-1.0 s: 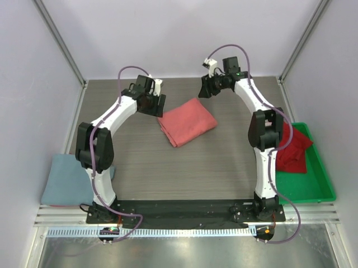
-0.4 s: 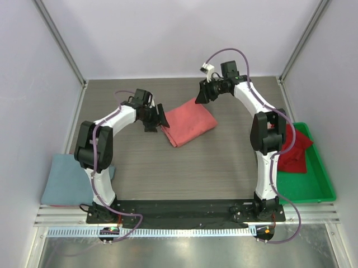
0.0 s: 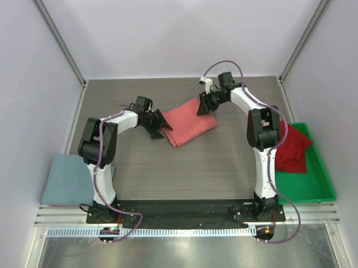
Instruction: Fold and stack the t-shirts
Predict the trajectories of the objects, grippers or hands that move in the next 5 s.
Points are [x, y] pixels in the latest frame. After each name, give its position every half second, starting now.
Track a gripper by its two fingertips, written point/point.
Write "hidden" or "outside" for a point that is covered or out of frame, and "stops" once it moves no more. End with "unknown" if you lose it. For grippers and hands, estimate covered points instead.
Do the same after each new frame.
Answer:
folded coral pink t-shirt: [187, 122] [189, 122] [188, 124] [186, 126] [173, 141] [151, 153] [127, 169] [106, 172] [96, 169] [88, 170] [79, 172]
robot's left gripper: [164, 137]/[172, 129] [171, 132]/[176, 126] [174, 123]/[178, 119] [174, 122]/[175, 122] [161, 137]/[162, 136] [138, 143]/[139, 143] [117, 161]/[118, 161] [97, 163]/[98, 164] [84, 159]/[85, 160] [65, 164]/[66, 164] [62, 166]/[64, 166]
robot's right gripper: [197, 115]/[200, 112] [198, 120]/[201, 118] [199, 124]/[203, 122] [203, 114]/[207, 112] [216, 98]/[221, 95] [217, 102]/[222, 99] [217, 104]/[222, 102] [214, 105]/[219, 102] [212, 110]/[216, 108] [210, 110]/[214, 107] [209, 106]/[212, 103]

